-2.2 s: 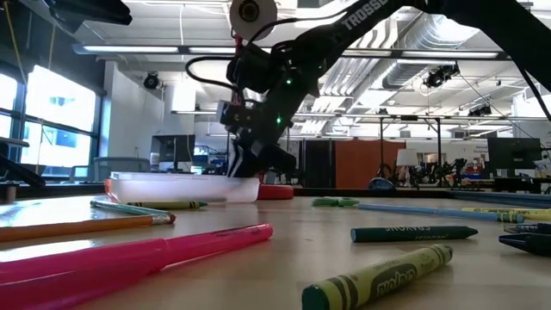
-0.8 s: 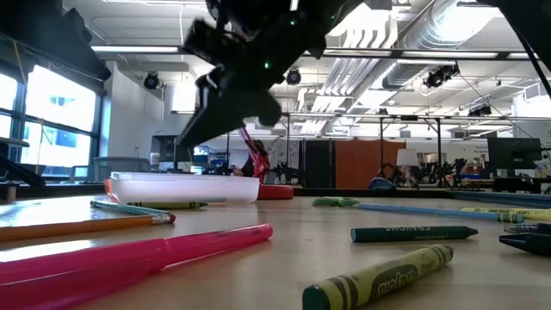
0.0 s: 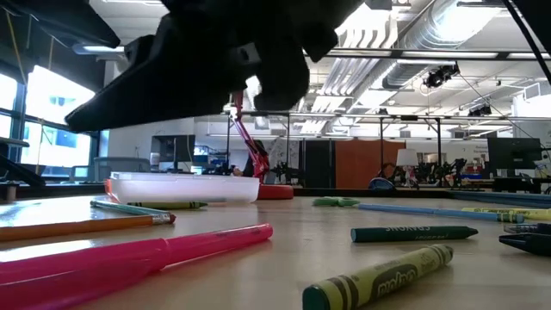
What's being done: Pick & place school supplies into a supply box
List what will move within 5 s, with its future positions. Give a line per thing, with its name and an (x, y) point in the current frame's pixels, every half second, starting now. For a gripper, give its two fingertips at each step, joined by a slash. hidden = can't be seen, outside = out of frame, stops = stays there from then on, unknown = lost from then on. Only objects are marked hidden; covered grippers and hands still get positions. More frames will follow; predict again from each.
blue pencil: (440, 213) (440, 213) (440, 213) (440, 213) (440, 213) (438, 213) (405, 193) (372, 174) (286, 129) (216, 159) hidden
yellow pencil: (515, 213) (515, 213) (515, 213) (515, 213) (515, 213) (515, 213) (520, 210) (526, 208) stops
robot's left gripper: (119, 42)/(112, 34) (114, 43)/(106, 35) (115, 38)/(107, 28) (129, 29)/(124, 20) (132, 27)/(128, 18) (131, 28)/(127, 19) (132, 28)/(128, 19) (132, 28)/(127, 19) outside outside outside
robot's right gripper: (70, 118)/(67, 117) (108, 166)/(106, 157) (306, 142)/(302, 138) (406, 177)/(405, 176) (392, 181)/(395, 178) (386, 222)/(390, 217) (384, 231)/(386, 229) (348, 209)/(348, 209) (242, 105)/(242, 105) (177, 147)/(177, 147) (169, 173)/(170, 172)

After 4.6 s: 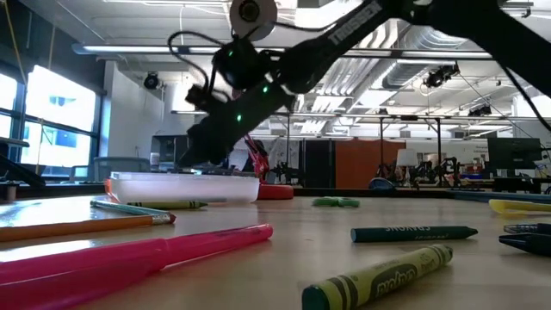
yellow pencil: (528, 207) (528, 207) (528, 207) (528, 207) (528, 207) (528, 207) (528, 209) (449, 172) (350, 125) (254, 122) (200, 159)
robot's right gripper: (177, 162)/(177, 162) (164, 172)/(164, 171) (175, 167)/(177, 164) (260, 123)/(260, 121) (435, 126)/(430, 126) (527, 184)/(517, 182) (532, 205)/(521, 201) (497, 226)/(490, 222) (390, 173)/(389, 172) (213, 85)/(214, 85) (169, 163)/(169, 161)

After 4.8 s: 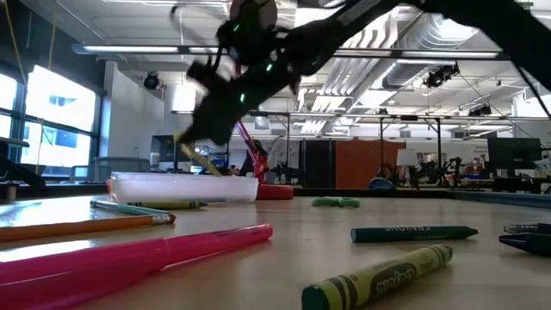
green pencil: (131, 209) (131, 209) (131, 209) (131, 209) (131, 209) (131, 209) (131, 209) (131, 209) (130, 209) (124, 209) (118, 208)
robot's left gripper: outside outside (133, 12)/(132, 6) (118, 41)/(104, 30) (193, 130)/(188, 127) (193, 128)/(187, 125) (167, 133)/(150, 134) (167, 171)/(149, 174) (169, 197)/(150, 200) (165, 214)/(146, 219) (170, 267)/(150, 273)
robot's right gripper: (175, 141)/(175, 140) (174, 162)/(176, 157) (197, 138)/(199, 132) (274, 86)/(274, 86) (318, 50)/(318, 55) (328, 65)/(328, 69) stops

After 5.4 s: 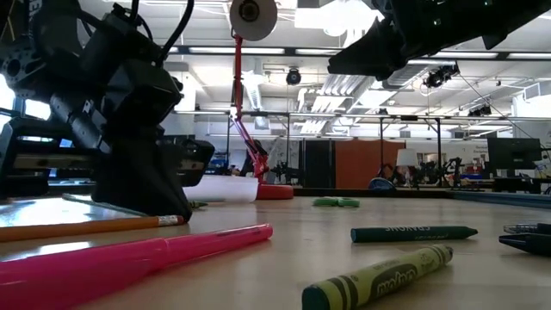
green pencil: (114, 208) (119, 209) (121, 209) (121, 209) (121, 209) (121, 209) (123, 209) (141, 210) stops
robot's left gripper: (164, 267)/(159, 269) (240, 143)/(240, 143) (157, 171)/(147, 171) (142, 192)/(121, 191) (132, 197)/(109, 197) (130, 212)/(105, 213) (138, 232)/(122, 234) (159, 229)/(149, 230) (170, 232)/(154, 232) (184, 180)/(172, 178) (161, 151)/(148, 148)

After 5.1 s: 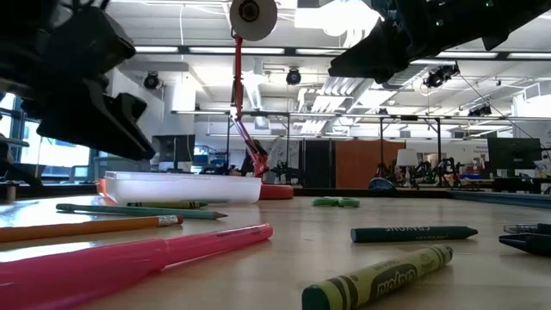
green pencil: (141, 211) (141, 211) (141, 211) (149, 188) (163, 148) (180, 128) (204, 170) hidden hidden hidden hidden
robot's left gripper: (155, 156)/(144, 157) (187, 57)/(184, 57) outside outside (172, 1)/outside stops
robot's right gripper: (329, 64)/(328, 69) (263, 83)/(265, 91) (133, 159)/(148, 158) (150, 231)/(164, 225) (156, 226)/(157, 225) (199, 126)/(199, 126) (204, 154)/(204, 153) (191, 141)/(191, 139) (178, 169)/(179, 166) (184, 202)/(184, 197) (178, 191)/(178, 186)

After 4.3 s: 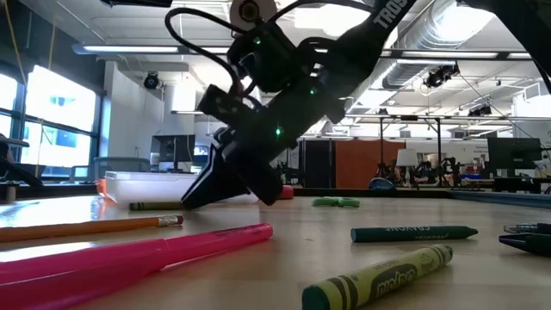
green crayon with yellow-green wrapper: (170, 206) (163, 206) (156, 205) (150, 205) (145, 204) (144, 203) (144, 203) (145, 203) (146, 203) (153, 176) (182, 139)
robot's right gripper: (183, 204)/(184, 199) (176, 191)/(176, 186) (183, 193)/(183, 188) (161, 205)/(161, 200) (160, 206)/(158, 201) (150, 193)/(150, 187) (161, 193)/(161, 188) (162, 205)/(161, 200) (172, 212)/(172, 211) (169, 202)/(169, 202) (192, 142)/(192, 141)

